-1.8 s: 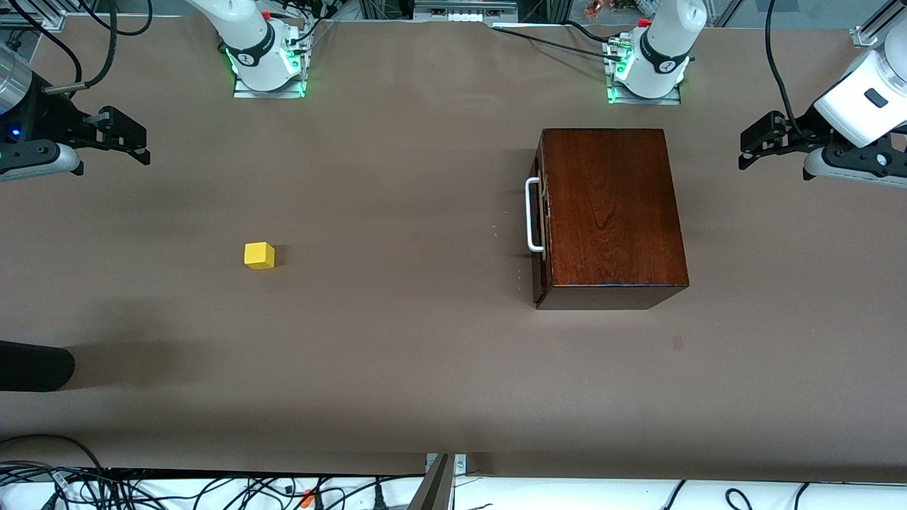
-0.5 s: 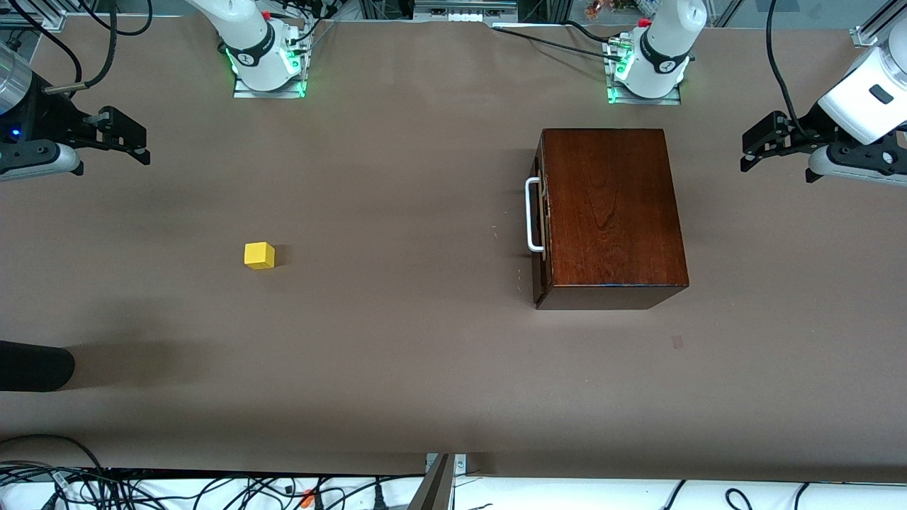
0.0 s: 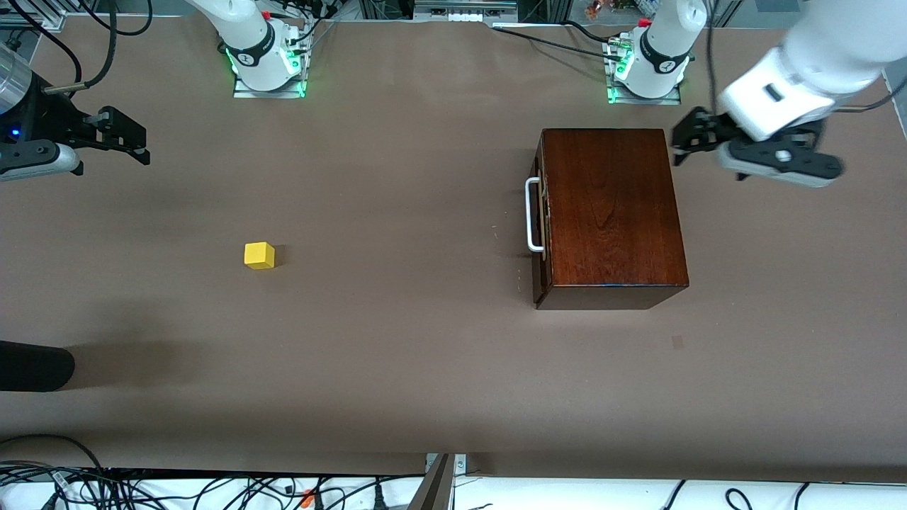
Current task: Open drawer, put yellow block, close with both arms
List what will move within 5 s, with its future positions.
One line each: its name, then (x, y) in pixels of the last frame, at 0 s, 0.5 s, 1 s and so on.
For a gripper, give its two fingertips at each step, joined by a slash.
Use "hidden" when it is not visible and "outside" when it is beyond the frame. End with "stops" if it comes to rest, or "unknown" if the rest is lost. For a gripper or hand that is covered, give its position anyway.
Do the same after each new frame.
robot's left gripper: (679, 161)/(737, 174) (550, 154)/(605, 162) (459, 131)/(509, 134) (457, 151)/(502, 151) (468, 174)/(510, 170) (473, 185)/(514, 185) (488, 198)/(528, 197) (492, 207)/(530, 206) (493, 212)/(531, 211) stops
robot's right gripper: (84, 169)/(145, 160) (84, 169)/(145, 160) (84, 169)/(145, 160) (84, 169)/(145, 160) (84, 169)/(145, 160) (82, 169)/(143, 160) (82, 169)/(143, 160) (82, 169)/(143, 160) (82, 170)/(143, 161) (86, 195)/(147, 186) (95, 210)/(155, 201)

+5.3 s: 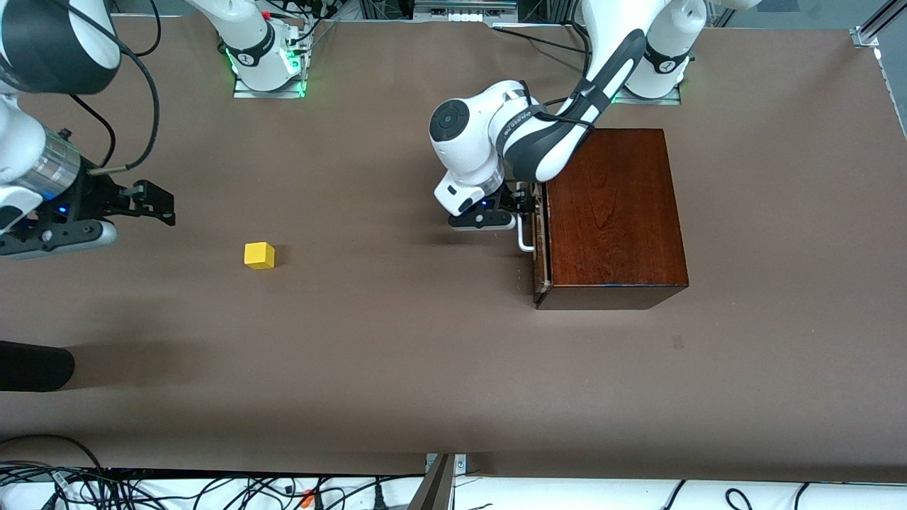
yellow block: (259, 255) (259, 255) (259, 255) (259, 255) (259, 255) (259, 255) (259, 255) (259, 255) (258, 256) (264, 258) (285, 260)
wooden drawer with white handle: (590, 215) (583, 215) (576, 215) (566, 215) (557, 215) (547, 215) (539, 215) (532, 215) stops
robot's left gripper: (484, 218)/(522, 216) (474, 217)/(512, 216) (466, 215)/(505, 214) (460, 216)/(499, 214) (447, 215)/(486, 214) (439, 215)/(477, 214) (430, 213)/(468, 212) (422, 209)/(461, 208) (420, 186)/(460, 183) (449, 156)/(497, 146) (550, 137)/(605, 127)
robot's right gripper: (113, 229)/(170, 220) (139, 238)/(191, 227) (176, 253)/(221, 243) (207, 256)/(248, 248) (219, 255)/(258, 248) (228, 260)/(266, 253) (231, 260)/(267, 253) (237, 261)/(267, 255) (243, 261)/(264, 256) (248, 264)/(269, 259) (265, 267)/(287, 259)

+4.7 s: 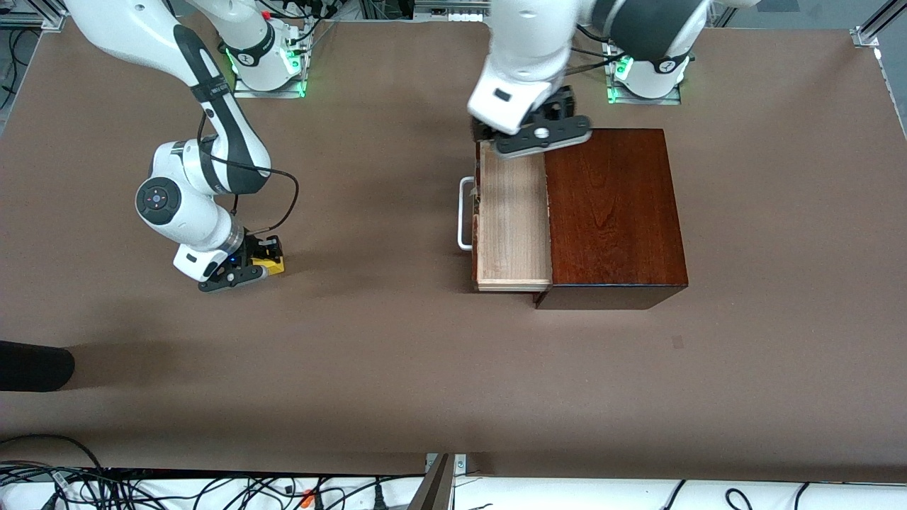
yellow block: (269, 261) (301, 258) (366, 231) (434, 199) (474, 183) (500, 178) (496, 189) stops
robot's left gripper: (493, 144)/(545, 132) (613, 139)/(669, 131) (706, 155)/(762, 153) (728, 161)/(784, 165) (727, 166)/(783, 172) stops
robot's right gripper: (254, 266)/(275, 260) (283, 266)/(306, 256) (345, 241)/(368, 226) (421, 204)/(441, 185) (490, 182)/(503, 163) (502, 183)/(508, 163) (500, 194)/(502, 174) (500, 199)/(502, 179) (500, 205)/(502, 182) (500, 209)/(504, 174) (473, 196)/(488, 156)

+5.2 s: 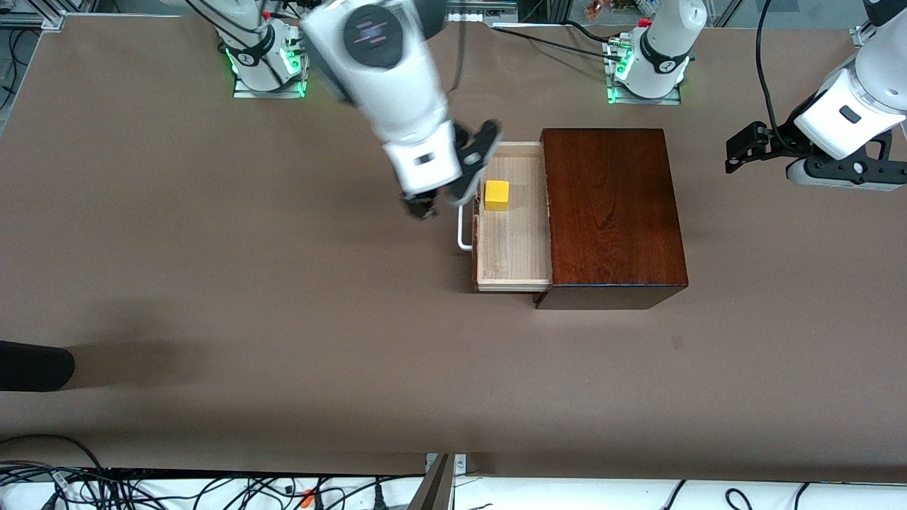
yellow block: (496, 195) (496, 195) (496, 195) (496, 195) (496, 195) (496, 195) (496, 195) (496, 195) (498, 195) (519, 195) (538, 195)
wooden drawer with white handle: (531, 215) (531, 215) (531, 215) (531, 215) (531, 215) (531, 215) (531, 215) (531, 215) (533, 215) (556, 215) (575, 215)
robot's left gripper: (729, 168)/(785, 173) (685, 158)/(741, 168) (566, 130)/(616, 153) (486, 114)/(527, 146) (430, 119)/(445, 158) (448, 169)/(445, 207) (455, 178)/(450, 215) (465, 181)/(461, 217) (472, 182)/(469, 219) (494, 189)/(493, 227) (514, 198)/(512, 237)
robot's right gripper: (432, 213)/(456, 170) (324, 245)/(361, 201) (213, 219)/(261, 180) (135, 193)/(189, 165) (104, 188)/(158, 171) (122, 170)/(176, 159) (118, 170)/(173, 159) (107, 172)/(164, 162) (88, 178)/(147, 169) (81, 178)/(141, 171) (80, 178)/(140, 171)

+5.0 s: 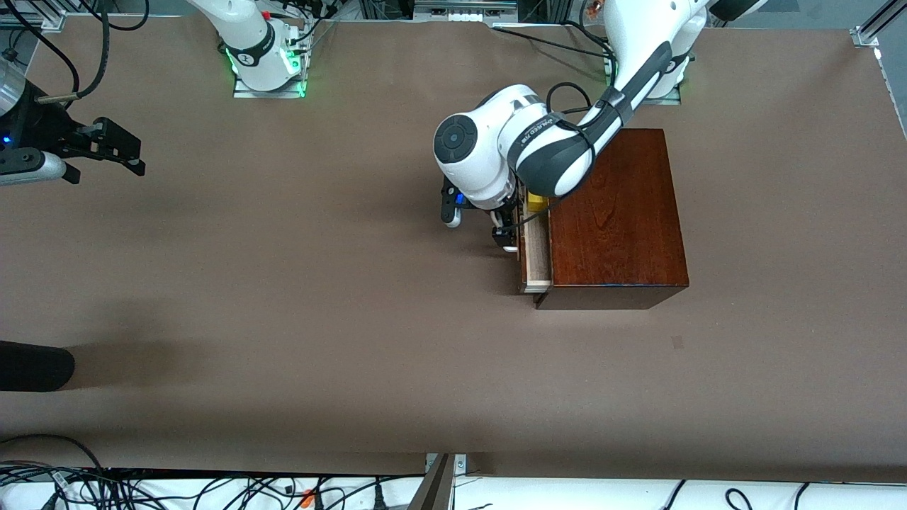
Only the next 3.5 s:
wooden drawer with white handle: (575, 215) (591, 215) (598, 215) stops
robot's left gripper: (514, 198)/(512, 237) (528, 199)/(526, 238) (541, 199)/(541, 239) (537, 199)/(540, 239) (475, 179)/(496, 212) (511, 151)/(560, 167) (617, 142)/(678, 143) (725, 156)/(786, 160)

